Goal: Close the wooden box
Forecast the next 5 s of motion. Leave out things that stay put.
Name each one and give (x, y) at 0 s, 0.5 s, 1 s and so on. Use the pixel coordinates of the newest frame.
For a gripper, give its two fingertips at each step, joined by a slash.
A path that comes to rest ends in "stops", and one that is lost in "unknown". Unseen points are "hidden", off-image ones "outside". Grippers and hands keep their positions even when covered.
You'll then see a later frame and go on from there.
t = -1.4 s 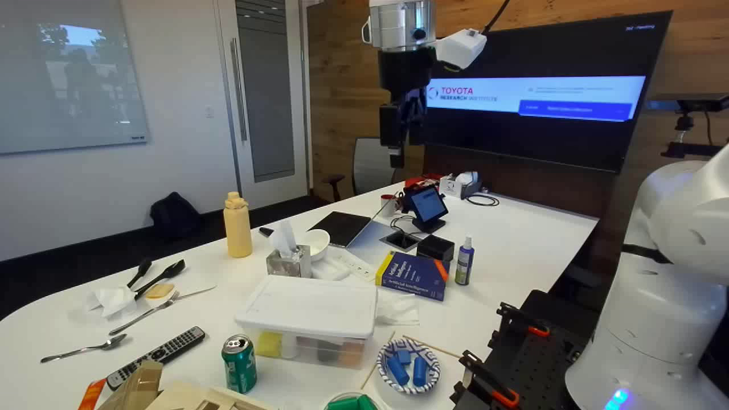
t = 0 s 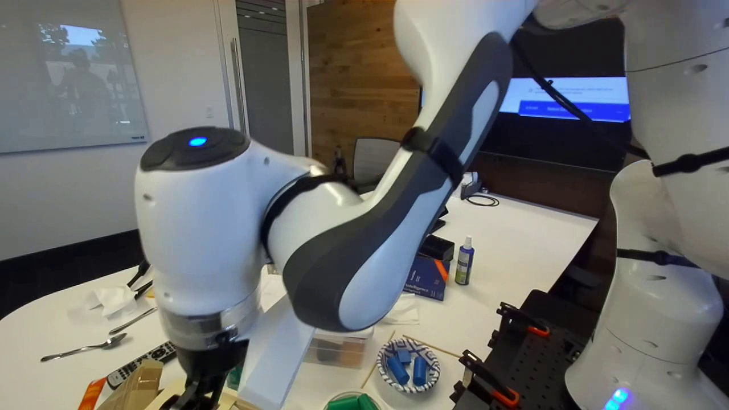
light wooden box: (207, 403) (207, 403) (207, 403) (207, 403) (207, 403) (208, 403) (224, 400) (238, 401) (250, 400) (262, 400) (273, 400)
gripper: (240, 367)/outside outside outside (120, 407)/outside outside outside outside outside outside outside outside

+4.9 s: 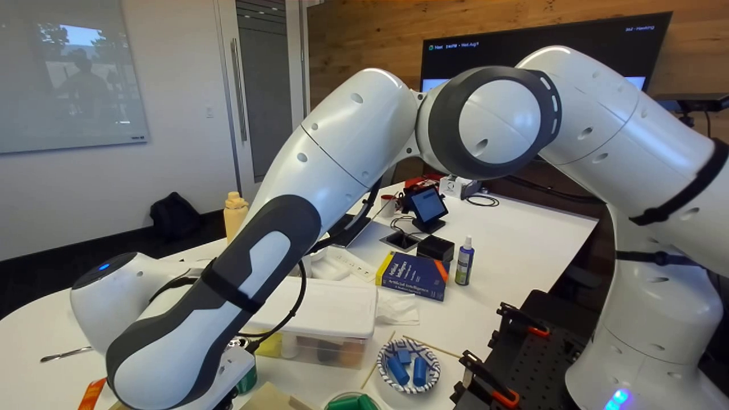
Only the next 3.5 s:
light wooden box: (271, 400) (280, 402) (286, 404) (291, 404) stops
gripper: outside outside outside outside outside outside outside (233, 388)/outside

